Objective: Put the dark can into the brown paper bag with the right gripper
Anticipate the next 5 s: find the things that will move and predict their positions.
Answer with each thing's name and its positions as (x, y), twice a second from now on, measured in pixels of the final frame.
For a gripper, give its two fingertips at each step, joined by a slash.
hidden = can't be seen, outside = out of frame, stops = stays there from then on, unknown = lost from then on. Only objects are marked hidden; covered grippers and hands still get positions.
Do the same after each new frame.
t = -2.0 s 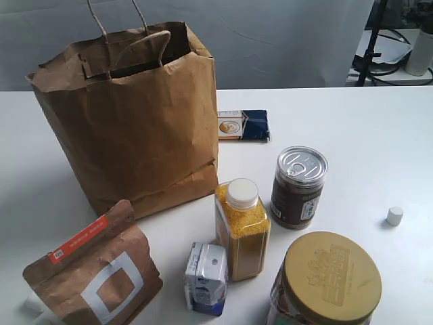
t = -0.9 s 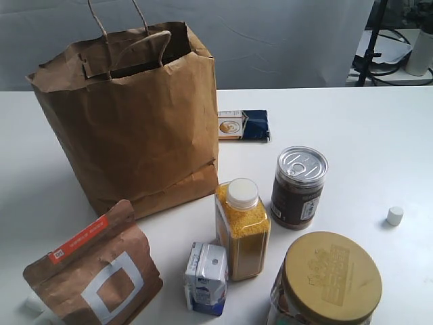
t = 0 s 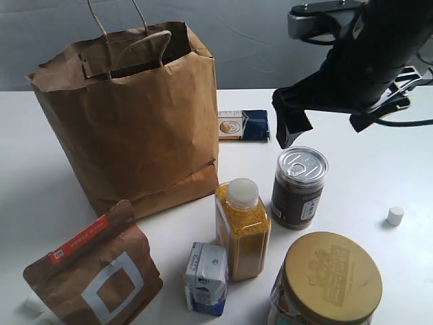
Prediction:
dark can with silver lid: (298, 188) (298, 188) (301, 188) (312, 117) (298, 21) (228, 39) (158, 67) hidden hidden hidden hidden
robot's right gripper: (282, 143)/(352, 127) (267, 175)/(328, 160) (275, 180)/(316, 170) (287, 143)/(331, 131) outside outside (122, 48)/(166, 45) (118, 28)/(165, 29) outside outside (426, 107)/(426, 107)

